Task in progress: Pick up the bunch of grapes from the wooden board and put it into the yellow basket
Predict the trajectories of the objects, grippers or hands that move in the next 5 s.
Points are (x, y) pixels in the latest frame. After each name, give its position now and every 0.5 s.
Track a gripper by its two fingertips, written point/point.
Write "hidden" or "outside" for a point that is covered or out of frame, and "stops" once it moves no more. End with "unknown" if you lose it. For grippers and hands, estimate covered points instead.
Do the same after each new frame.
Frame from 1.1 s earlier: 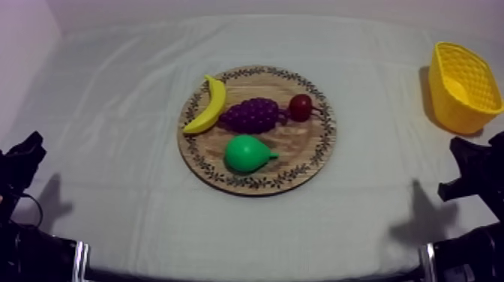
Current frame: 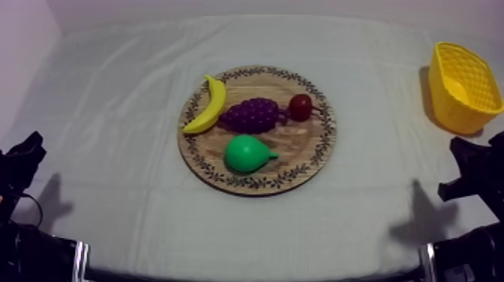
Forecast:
purple bunch of grapes: (254, 116) (254, 116) (254, 116) (254, 116) (254, 116) (254, 116) (254, 116) (255, 110) (256, 103) (257, 96) (269, 54)
right gripper: (442, 192)/(454, 143) (441, 198)/(453, 145) (468, 161)/(462, 105) (431, 101)/(410, 61) (393, 40)/(358, 17) (341, 64)/(312, 52) (304, 85)/(277, 89) (287, 93)/(268, 95) (275, 100)/(266, 93) (262, 107)/(264, 91) (269, 69)/(274, 52)

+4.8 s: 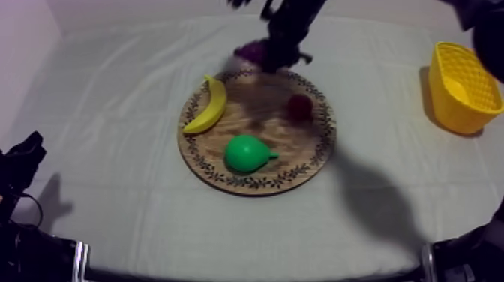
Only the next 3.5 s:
purple bunch of grapes: (269, 54) hidden (460, 2) (485, 31) (460, 84) (458, 92) (460, 93) (462, 95)
right gripper: (269, 69)/(274, 52) outside outside (483, 41)/(490, 24) (471, 56)/(491, 49) (474, 44)/(490, 45) (471, 87)/(481, 74) (469, 130)/(472, 102)

